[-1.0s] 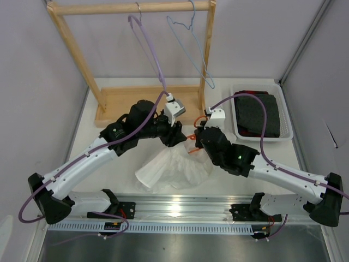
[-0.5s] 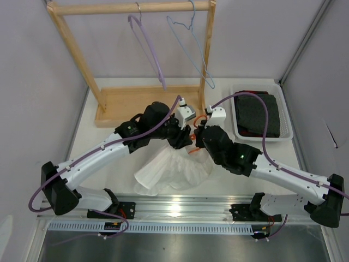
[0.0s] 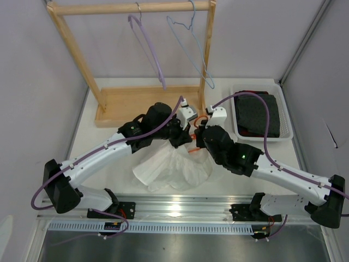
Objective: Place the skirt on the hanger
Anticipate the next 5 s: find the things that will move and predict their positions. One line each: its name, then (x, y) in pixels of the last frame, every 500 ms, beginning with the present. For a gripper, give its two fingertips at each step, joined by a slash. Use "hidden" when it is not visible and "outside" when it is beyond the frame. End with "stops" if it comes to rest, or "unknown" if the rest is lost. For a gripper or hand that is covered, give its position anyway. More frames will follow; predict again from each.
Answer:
white skirt: (177, 163) (178, 164) (174, 165) (172, 165) (170, 165) (166, 164) (155, 158) (128, 131) (114, 102) (110, 77) (107, 70)
orange hanger: (195, 140) (191, 139) (187, 142) (186, 142) (184, 142) (174, 139) (155, 129) (122, 99) (99, 65) (91, 45) (90, 37)
robot's left gripper: (191, 139)/(192, 140) (189, 137)/(189, 138) (182, 141)/(183, 142) (181, 142)/(182, 143) (180, 143)/(181, 143) (175, 142)/(176, 143) (147, 132)/(148, 133) (119, 104)/(120, 104) (96, 72)/(97, 72) (91, 53)/(93, 53) (93, 46)/(94, 45)
robot's right gripper: (197, 130)/(197, 130) (197, 126)/(211, 125) (211, 122)/(223, 123) (201, 132)/(213, 132) (203, 135)/(208, 135) (210, 130)/(210, 130) (205, 116)/(220, 118) (213, 107)/(228, 110) (210, 103)/(224, 106) (205, 98)/(218, 101) (204, 92)/(216, 95)

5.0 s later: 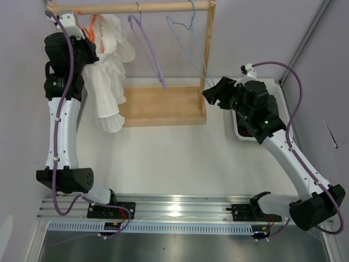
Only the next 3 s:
white skirt: (107, 69) (107, 59) (109, 59) (107, 66) (102, 75) (108, 73) (103, 74)
orange hanger: (91, 36) (88, 27) (89, 26) (88, 28) (85, 31) (90, 34) (88, 34)
robot's left gripper: (92, 45)/(93, 44) (87, 35)/(88, 35) (92, 34)/(93, 34) (89, 37)/(97, 35) (74, 32)/(89, 30) (117, 79)/(132, 82) (140, 122)/(151, 126)
robot's right gripper: (204, 92)/(216, 94) (202, 91)/(214, 93) (201, 91)/(213, 93) (202, 91)/(213, 94) (205, 92)/(217, 95) (210, 97)/(226, 101) (214, 111)/(230, 115)

